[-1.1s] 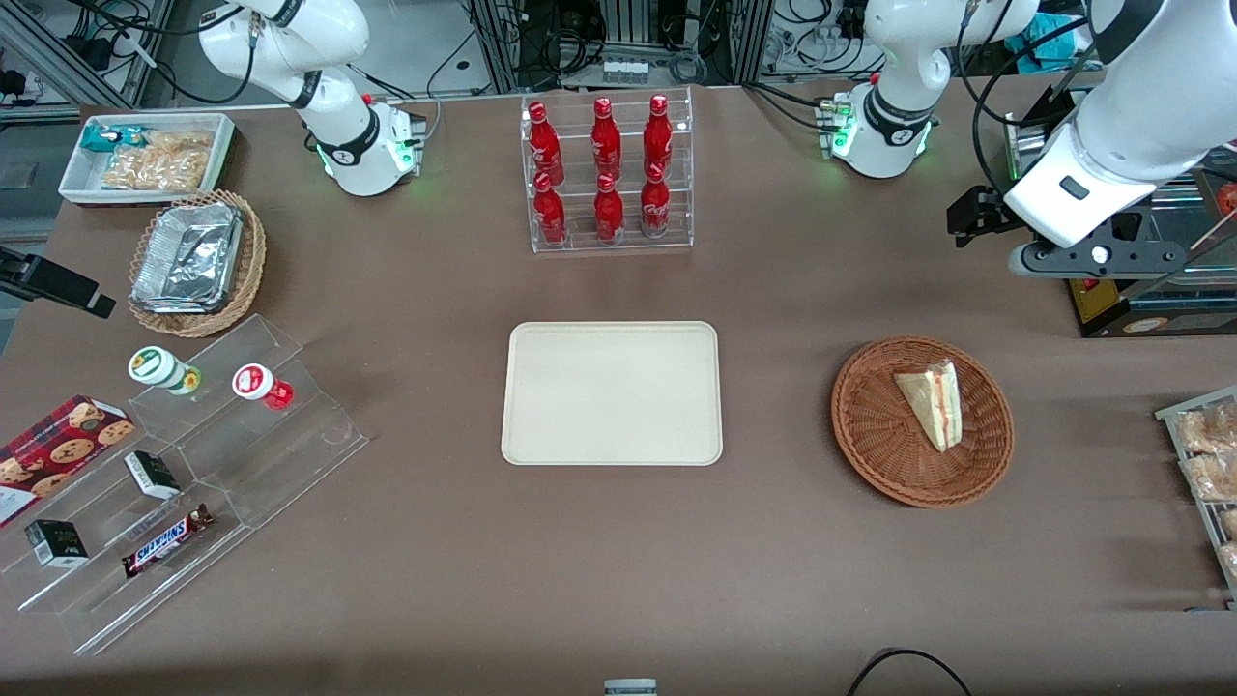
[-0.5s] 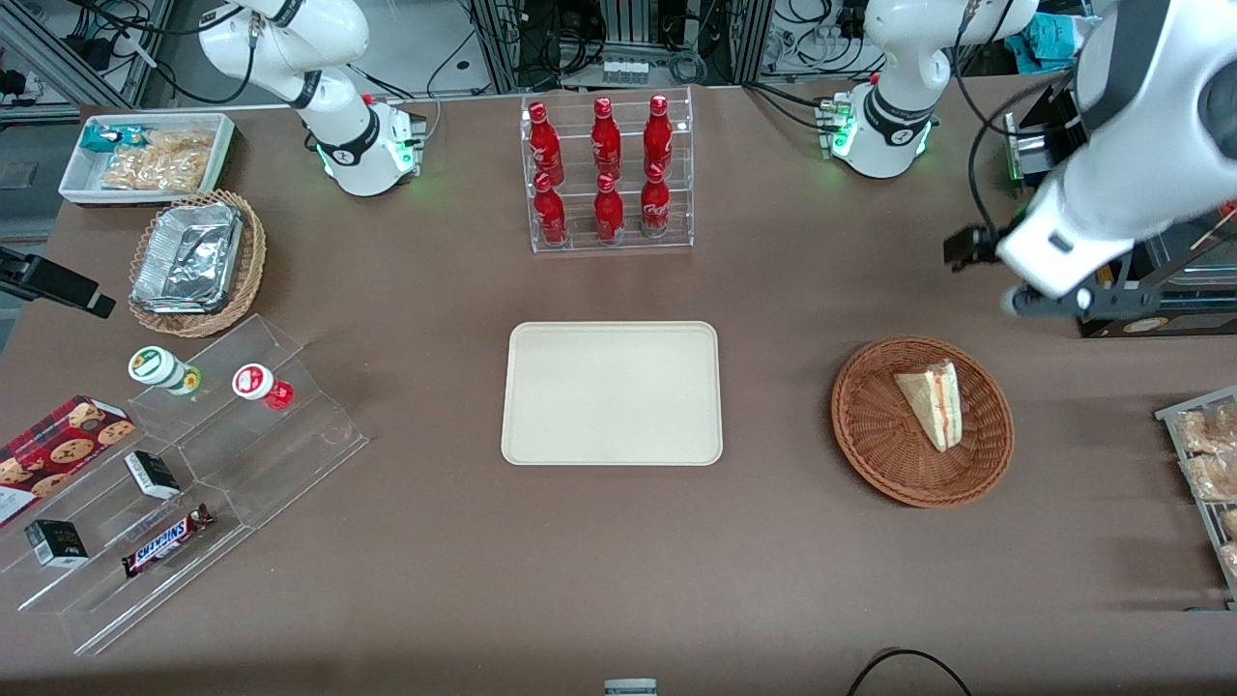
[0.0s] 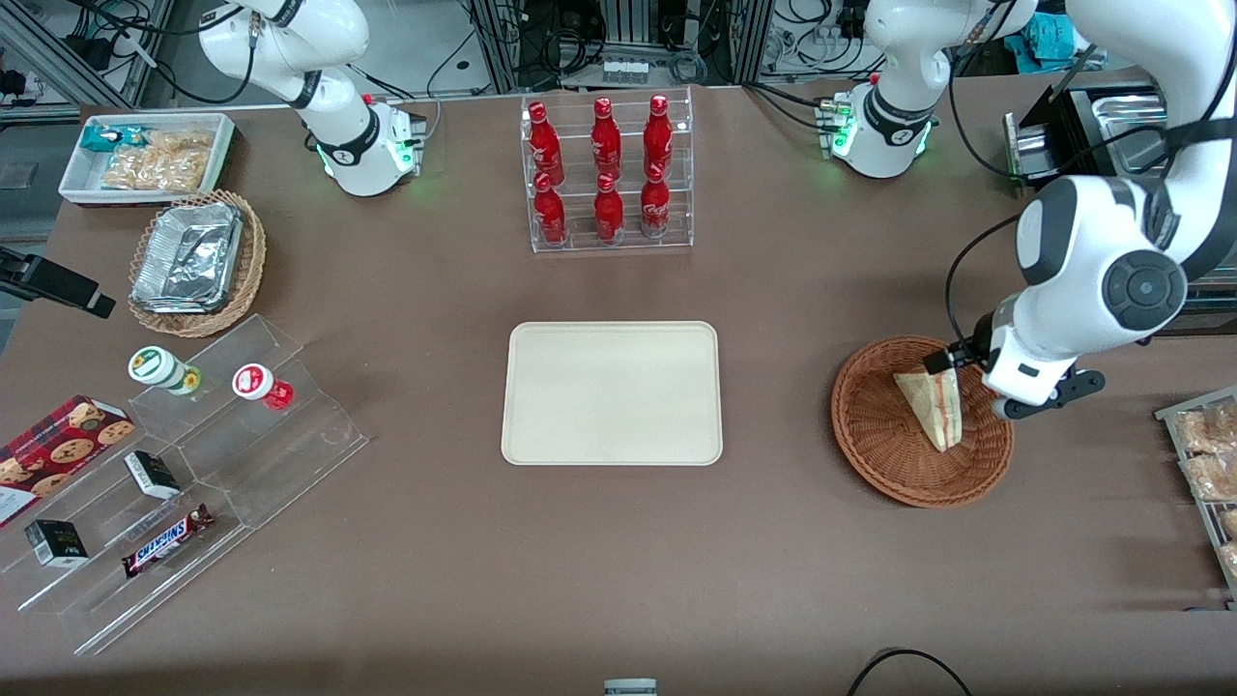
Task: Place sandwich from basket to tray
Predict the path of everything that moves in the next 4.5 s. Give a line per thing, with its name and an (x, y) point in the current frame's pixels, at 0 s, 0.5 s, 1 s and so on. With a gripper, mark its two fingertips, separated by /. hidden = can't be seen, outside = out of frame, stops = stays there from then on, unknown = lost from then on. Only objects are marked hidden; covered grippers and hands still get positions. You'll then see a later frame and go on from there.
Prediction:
wrapped triangular sandwich: (934, 402) (934, 403) (932, 409) (919, 415) (828, 401) (667, 381) (612, 387) (602, 388) stops
gripper: (933, 364)/(988, 344) (920, 403)/(963, 377) (902, 400)/(942, 374) (915, 399)/(931, 391) (837, 375)/(848, 374) (665, 339)/(674, 338) (604, 359)/(615, 358) (612, 387)/(661, 378) (781, 360)/(850, 339) (951, 304)/(1029, 292)

